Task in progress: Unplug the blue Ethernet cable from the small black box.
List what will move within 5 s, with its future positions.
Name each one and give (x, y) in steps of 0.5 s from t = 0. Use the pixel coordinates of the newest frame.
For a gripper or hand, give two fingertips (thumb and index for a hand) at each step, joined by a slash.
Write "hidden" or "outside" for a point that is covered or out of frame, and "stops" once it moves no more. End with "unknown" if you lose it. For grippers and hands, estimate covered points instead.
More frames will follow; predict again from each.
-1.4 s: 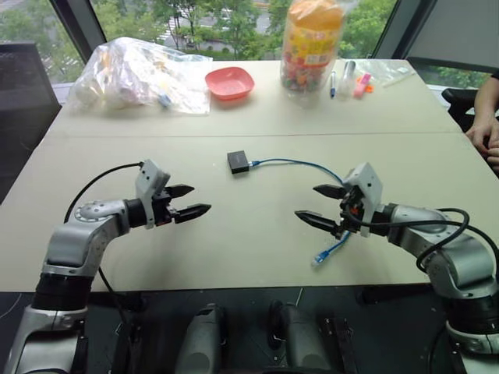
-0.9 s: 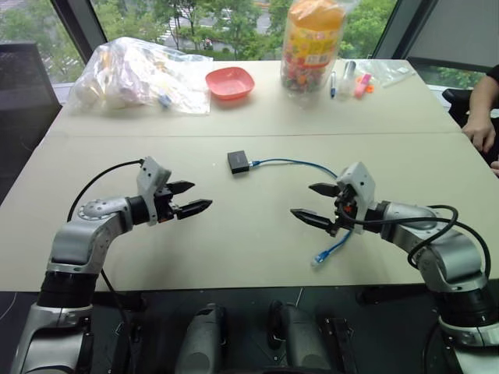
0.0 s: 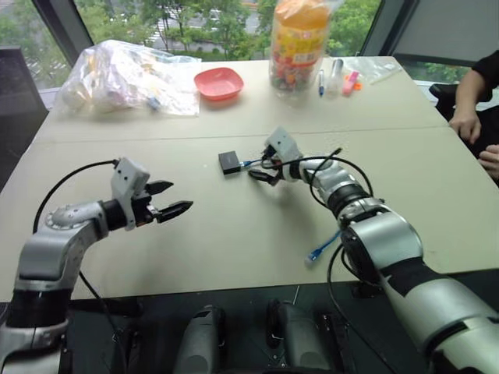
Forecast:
small black box: (229, 163) (221, 161) (229, 138) (235, 134) (232, 124) (227, 106) (231, 110) (236, 118) (241, 127) (246, 135) (253, 143)
blue Ethernet cable: (329, 178) (322, 183) (329, 173) (334, 169) (338, 163) (344, 153) (352, 157) (360, 165) (376, 179) (392, 193) (401, 204)
left gripper: (193, 202)/(174, 183) (179, 200)/(154, 185) (202, 144)/(189, 136) (232, 134)/(225, 126) (233, 119)/(228, 117) (225, 95)/(222, 97) (229, 98)/(226, 102) (234, 107)/(231, 109) (240, 118)/(237, 118) (246, 130)/(243, 126) (253, 140)/(249, 135)
right gripper: (248, 171)/(261, 157) (231, 176)/(238, 168) (242, 148)/(245, 144) (250, 142)/(252, 138) (248, 135)/(251, 134) (245, 122)/(250, 127) (248, 116)/(253, 123) (253, 117)/(256, 121) (273, 129)/(277, 130) (294, 141)/(298, 139) (300, 151)/(304, 147)
human hand on the left: (477, 133)/(472, 143) (472, 132)/(466, 142) (477, 134)/(472, 144) (478, 135)/(473, 144) (478, 136)/(473, 145) (479, 137)/(473, 146) (479, 137)/(473, 146) (480, 137)/(474, 146) (483, 138)/(476, 147) (487, 138)/(478, 148) (490, 138)/(479, 147)
human hand on the right: (487, 148)/(479, 154) (484, 146)/(476, 152) (490, 148)/(484, 154) (491, 147)/(484, 155) (491, 148)/(484, 156) (491, 149)/(484, 156) (490, 149)/(482, 157) (490, 149)/(481, 157) (492, 147)/(482, 153) (495, 144)/(483, 149) (496, 141)/(483, 146)

